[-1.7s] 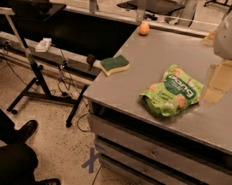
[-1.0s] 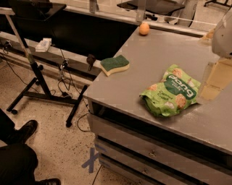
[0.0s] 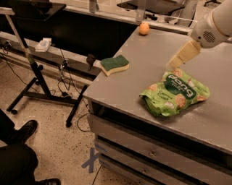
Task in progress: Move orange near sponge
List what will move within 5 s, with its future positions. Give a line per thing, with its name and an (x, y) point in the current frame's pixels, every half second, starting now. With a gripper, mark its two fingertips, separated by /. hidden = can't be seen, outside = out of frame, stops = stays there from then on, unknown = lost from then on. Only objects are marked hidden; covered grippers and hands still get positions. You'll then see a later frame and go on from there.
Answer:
robot gripper: (168, 68)/(188, 34) (160, 53)/(186, 27) (157, 47)/(185, 25) (151, 44)/(179, 24) (136, 39)/(164, 24) (127, 34)/(152, 21) (121, 33)/(145, 20) (123, 35)/(145, 21) (126, 36)/(146, 21) (127, 35)/(146, 21) (129, 35)/(145, 21)

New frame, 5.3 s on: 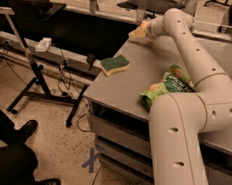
orange: (144, 29) (144, 29) (144, 29) (144, 29) (144, 29) (144, 29) (145, 31) (147, 39) (145, 44) (143, 47) (140, 51)
robot gripper: (129, 35)/(145, 21) (129, 35)/(145, 21) (130, 35)/(145, 21) (132, 33)/(145, 21) (134, 30)/(144, 22) (136, 30)/(144, 23) (138, 32)/(146, 26) (139, 41)/(147, 34) (138, 46)/(145, 39) (135, 50)/(142, 43) (132, 55)/(139, 46)

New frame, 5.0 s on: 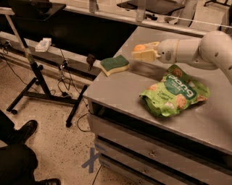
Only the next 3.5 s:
orange: (140, 51) (136, 53) (133, 56) (134, 56) (135, 56) (137, 56) (138, 58) (138, 58)
robot gripper: (132, 55)/(139, 46) (129, 57)/(136, 49) (125, 60)/(132, 51) (127, 61)/(133, 51) (128, 61)/(134, 51) (130, 62)/(139, 48) (133, 69)/(147, 44) (137, 67)/(151, 43)

